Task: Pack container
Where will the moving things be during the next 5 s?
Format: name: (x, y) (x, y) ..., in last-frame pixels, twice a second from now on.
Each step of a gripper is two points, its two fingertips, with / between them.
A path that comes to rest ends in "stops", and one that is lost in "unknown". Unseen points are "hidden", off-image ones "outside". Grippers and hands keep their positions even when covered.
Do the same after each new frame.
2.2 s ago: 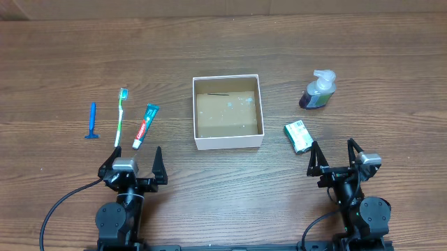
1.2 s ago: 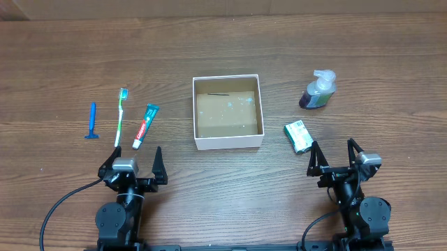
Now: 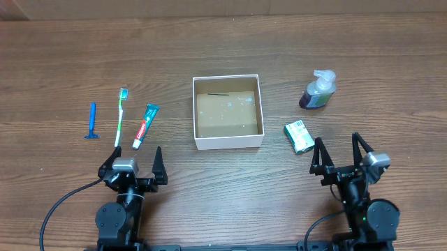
soap pump bottle: (318, 91) (318, 91) (318, 91) (318, 91) (318, 91) (318, 91) (317, 92) (317, 94) (317, 96) (317, 89) (275, 82)
robot's right gripper: (317, 137)/(353, 133) (312, 78)/(351, 77) (314, 59)/(353, 59) (309, 72)/(344, 72) (311, 69)/(345, 71) (310, 69)/(344, 71) (308, 74)/(340, 75) (314, 75)/(330, 75) (313, 75)/(328, 75) (315, 68)/(330, 68) (274, 57)/(288, 54)

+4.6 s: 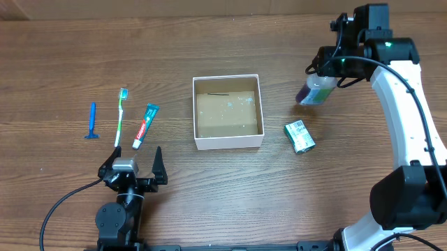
soap pump bottle: (318, 86) (265, 81) (229, 94) (224, 95) stops
robot's right gripper: (313, 64)/(328, 64) (263, 57)/(277, 53) (213, 62)/(228, 57) (212, 60)/(217, 59) (210, 60)/(214, 59) (213, 71)/(224, 69) (221, 75)/(240, 73) (215, 76)/(241, 70) (213, 77)/(237, 72) (218, 78)/(238, 74) (239, 71)/(247, 71)

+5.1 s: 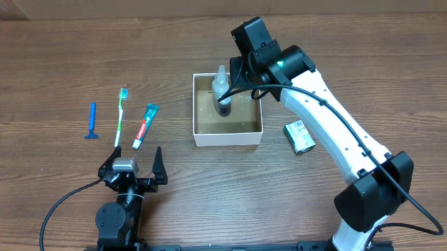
soap pump bottle: (221, 94) (221, 94) (221, 94) (221, 94) (212, 96) (207, 95) stops
robot's right gripper: (242, 72)/(247, 72) (240, 84)/(243, 83) (234, 89)/(237, 88) (231, 94)/(234, 94) (223, 93)/(225, 93) (223, 97)/(225, 96) (215, 96)/(217, 96) (217, 98)/(220, 98) (211, 98)/(214, 98) (215, 94)/(232, 93) (233, 103)/(253, 101)

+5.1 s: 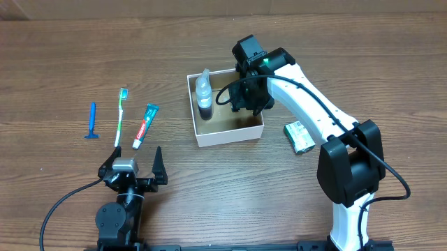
soap pump bottle: (204, 96) (207, 96) (207, 96) (207, 96) (207, 96) (207, 96) (207, 96) (207, 93) (206, 90) stops
robot's right gripper: (236, 107)/(255, 105) (242, 111)/(260, 110) (234, 90)/(253, 87) (249, 71)/(268, 66) (258, 75)/(276, 70) (254, 82)/(269, 76) (254, 83)/(262, 81) (257, 83)/(257, 83) (257, 83)/(257, 83) (255, 84)/(259, 84) (244, 73)/(276, 73)

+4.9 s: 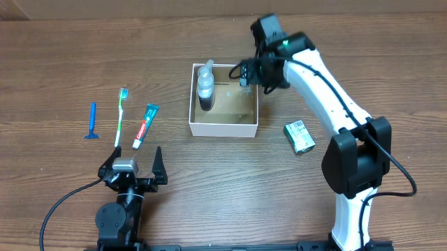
green wrapped soap bar: (300, 137) (300, 137) (300, 137) (300, 137) (300, 137) (302, 120) (304, 102) (253, 71) (235, 82) (234, 89) (233, 95)
robot's right gripper: (245, 79)/(273, 79) (275, 79)/(311, 79) (284, 120)/(319, 120) (280, 134)/(311, 132) (286, 138)/(316, 137) (293, 139)/(308, 139) (294, 103)/(309, 103) (242, 73)/(257, 71) (227, 83)/(242, 82) (227, 87)/(241, 86) (227, 95)/(241, 95)

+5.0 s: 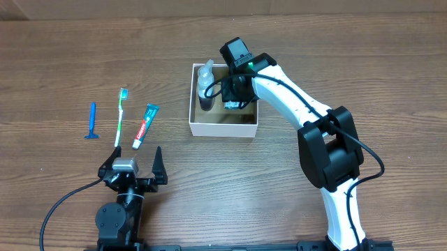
robot's left gripper: (121, 147)/(158, 148) (121, 147)/(158, 148) (121, 147)/(158, 148) (121, 147)/(158, 148) (121, 147)/(158, 148) (137, 145)/(173, 154) (126, 126)/(166, 127) (114, 104)/(154, 102) (128, 119)/(159, 117) (132, 122)/(160, 121) (137, 128)/(161, 127)
robot's right gripper: (227, 95)/(241, 95) (224, 95)/(242, 95) (224, 77)/(245, 76) (285, 52)/(324, 61) (327, 44)/(364, 59) stops

